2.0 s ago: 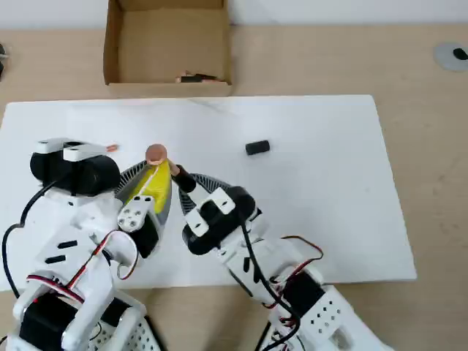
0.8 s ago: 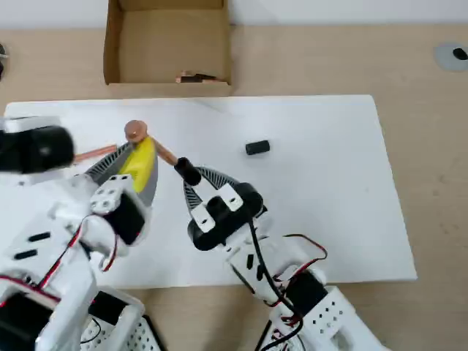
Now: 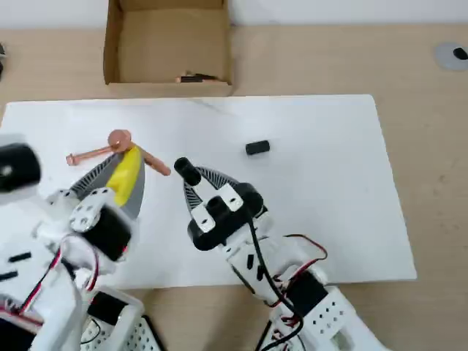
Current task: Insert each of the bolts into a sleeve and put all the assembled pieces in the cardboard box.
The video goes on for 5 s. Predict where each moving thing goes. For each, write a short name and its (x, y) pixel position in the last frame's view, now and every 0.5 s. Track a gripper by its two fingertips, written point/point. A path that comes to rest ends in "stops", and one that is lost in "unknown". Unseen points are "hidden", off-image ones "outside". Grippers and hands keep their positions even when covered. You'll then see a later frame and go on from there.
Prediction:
copper bolt: (143, 155) (151, 143) (153, 143) (155, 143) (159, 145) (161, 144) (167, 147) (177, 161) (188, 173) (190, 176) (183, 144)
black sleeve: (188, 172) (188, 172) (188, 172) (188, 172) (188, 172) (188, 172) (189, 172) (190, 173) (191, 175) (192, 176) (185, 144)
left gripper: (121, 151)/(136, 146) (134, 137)/(146, 132) (135, 137)/(147, 132) (136, 137)/(148, 132) (140, 138)/(152, 133) (144, 137)/(155, 132) (149, 140)/(162, 136) (159, 155)/(174, 151) (172, 170)/(180, 169) (139, 165)/(151, 162) (106, 169)/(118, 167)
right gripper: (184, 179)/(195, 167) (184, 179)/(195, 167) (184, 179)/(195, 167) (184, 179)/(195, 167) (184, 179)/(195, 167) (184, 179)/(195, 167) (184, 179)/(196, 167) (185, 180)/(197, 167) (185, 180)/(197, 167) (184, 181)/(197, 167) (181, 150)/(190, 136)

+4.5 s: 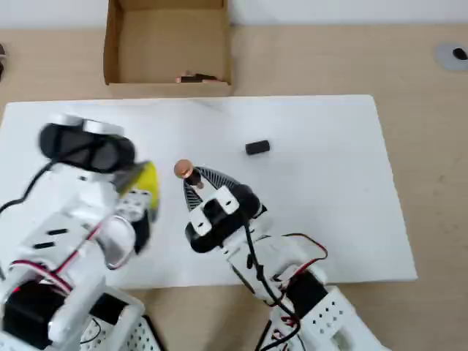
copper bolt: (190, 176) (183, 144) (175, 111) (170, 82) (170, 61) (185, 73) (195, 78) (195, 71) (195, 64) hidden hidden
black sleeve: (192, 176) (185, 144) (178, 112) (172, 82) (172, 61) (185, 73) (193, 78) (193, 71) (192, 64) hidden hidden
left gripper: (139, 165)/(151, 162) (106, 169)/(118, 167) (72, 173)/(85, 171) (46, 178)/(59, 175) (50, 184)/(64, 181) (50, 184)/(64, 181) (51, 185)/(65, 182) (54, 187)/(68, 185) (58, 190)/(71, 187) (66, 190)/(79, 188) (75, 189)/(88, 187)
right gripper: (184, 181)/(197, 167) (181, 150)/(190, 136) (177, 118)/(184, 105) (175, 89)/(178, 76) (178, 68)/(178, 55) (188, 79)/(188, 67) (195, 84)/(194, 71) (196, 78)/(195, 63) (198, 71)/(196, 55) (207, 71)/(208, 53) (219, 71)/(222, 53)

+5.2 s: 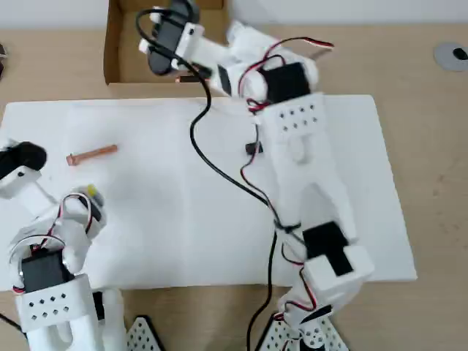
left gripper: (79, 189)/(92, 187) (78, 172)/(87, 178) (77, 156)/(82, 170) (75, 139)/(78, 161) (78, 141)/(80, 162) (80, 142)/(82, 163) (81, 142)/(83, 162) (81, 142)/(83, 160) stops
right gripper: (223, 72)/(227, 53) (234, 96)/(237, 76) (244, 120)/(246, 98) (254, 144)/(256, 121) (256, 150)/(257, 128) (258, 155)/(257, 135) (258, 157)/(257, 137) (257, 157)/(257, 137) (257, 157)/(256, 138) (261, 160)/(261, 143) (262, 161)/(262, 146)

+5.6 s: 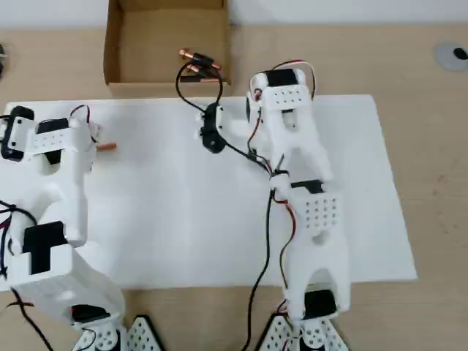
copper bolt: (91, 150) (91, 150) (91, 150) (91, 150) (91, 150) (91, 149) (91, 148) (91, 146) (91, 142) stops
black sleeve: (260, 155) hidden hidden hidden (256, 146) (265, 127) (265, 131) (265, 134) (265, 136) (265, 138) (266, 142)
left gripper: (81, 141)/(83, 158) (81, 141)/(83, 158) (81, 141)/(83, 158) (81, 141)/(83, 158) (81, 141)/(83, 158) (80, 141)/(83, 158) (78, 140)/(81, 159) (76, 140)/(79, 159) (75, 138)/(78, 159) (80, 135)/(83, 157) (75, 130)/(78, 150)
right gripper: (263, 162)/(264, 148) (261, 163)/(262, 149) (258, 163)/(260, 149) (254, 164)/(257, 151) (257, 152)/(260, 140) (267, 134)/(270, 121) (267, 138)/(269, 125) (266, 141)/(269, 128) (266, 143)/(269, 130) (267, 145)/(270, 132) (267, 149)/(270, 136)

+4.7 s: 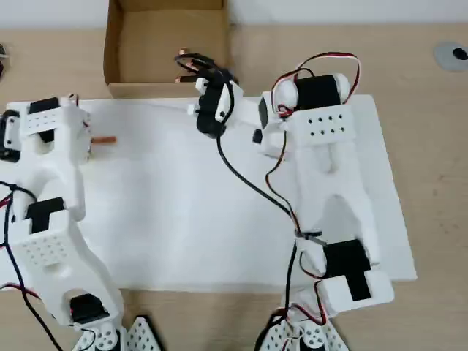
black sleeve: (265, 139) (266, 143) (259, 148) (253, 152) (249, 154) stops
left gripper: (83, 135)/(86, 156) (70, 127)/(72, 147) (74, 130)/(76, 151) (79, 133)/(81, 155) (80, 133)/(82, 155) (77, 129)/(80, 148) (80, 131)/(83, 150) (82, 132)/(85, 149) (80, 137)/(83, 151) (79, 142)/(81, 152) (77, 139)/(78, 148)
right gripper: (267, 146)/(270, 133) (268, 151)/(271, 137) (261, 155)/(264, 142) (254, 159)/(257, 146) (250, 162)/(253, 148) stops

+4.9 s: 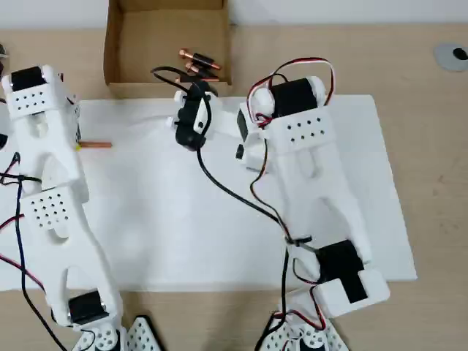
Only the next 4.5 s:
copper bolt: (86, 144) (86, 145) (88, 147) (88, 148) (88, 150) (87, 147) (84, 137) (78, 113) (75, 119) (64, 135)
black sleeve: (249, 154) (249, 154) (249, 158) (249, 159) (249, 159) (249, 159) (249, 159) hidden hidden (268, 169)
left gripper: (77, 139)/(78, 148) (77, 139)/(78, 148) (77, 139)/(78, 148) (74, 141)/(74, 150) (75, 144)/(76, 154) (75, 142)/(76, 151) (72, 131)/(71, 140) (60, 97)/(61, 101) (50, 96)/(59, 88) (42, 117)/(54, 108)
right gripper: (250, 162)/(253, 148) (250, 162)/(253, 148) (251, 165)/(254, 152) (251, 166)/(254, 153) (251, 166)/(254, 153) (251, 166)/(254, 153) (254, 155)/(257, 141) (278, 111)/(287, 96) (287, 128)/(301, 114) (263, 176)/(276, 164)

